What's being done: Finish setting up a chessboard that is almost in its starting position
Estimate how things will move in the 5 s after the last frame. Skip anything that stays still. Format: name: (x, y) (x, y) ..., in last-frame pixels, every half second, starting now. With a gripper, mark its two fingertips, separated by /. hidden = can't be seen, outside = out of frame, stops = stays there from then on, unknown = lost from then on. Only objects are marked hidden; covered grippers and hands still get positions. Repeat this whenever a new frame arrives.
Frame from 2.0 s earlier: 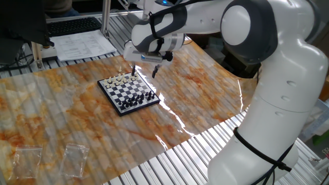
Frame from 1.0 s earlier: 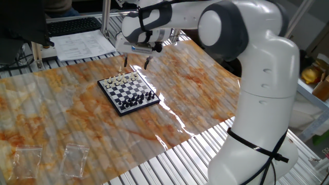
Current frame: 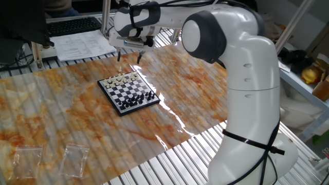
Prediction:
gripper: (136, 63)/(119, 61) (135, 62)/(118, 60) (135, 62)/(118, 60) (135, 63)/(118, 60) (134, 63)/(117, 60) (133, 64)/(117, 61) (132, 66)/(115, 63) (130, 67)/(114, 64) stops

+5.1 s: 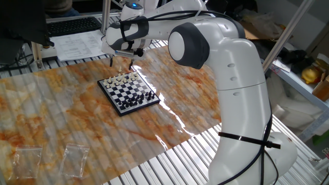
white chess piece: (120, 70) (120, 70) (120, 70) (120, 70) (120, 70) (120, 69) (121, 66) (122, 68) (124, 70) (125, 72) (126, 73)
gripper: (128, 69)/(112, 66) (128, 69)/(112, 66) (128, 69)/(112, 66) (128, 69)/(112, 66) (123, 68)/(118, 67) (120, 66)/(120, 66) (121, 64)/(121, 64) (123, 65)/(123, 65) (125, 68)/(125, 68) (126, 70)/(126, 70) (127, 72)/(127, 72)

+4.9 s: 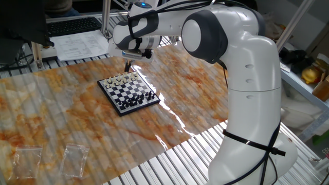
gripper: (126, 71)/(126, 71) (127, 72)/(127, 72) (127, 74)/(127, 74) (127, 74)/(127, 74) (127, 74)/(127, 74) (127, 74)/(127, 74) (127, 74)/(127, 74) (129, 74)/(126, 73) (136, 74)/(119, 70) (140, 68)/(122, 65) (144, 62)/(127, 62)

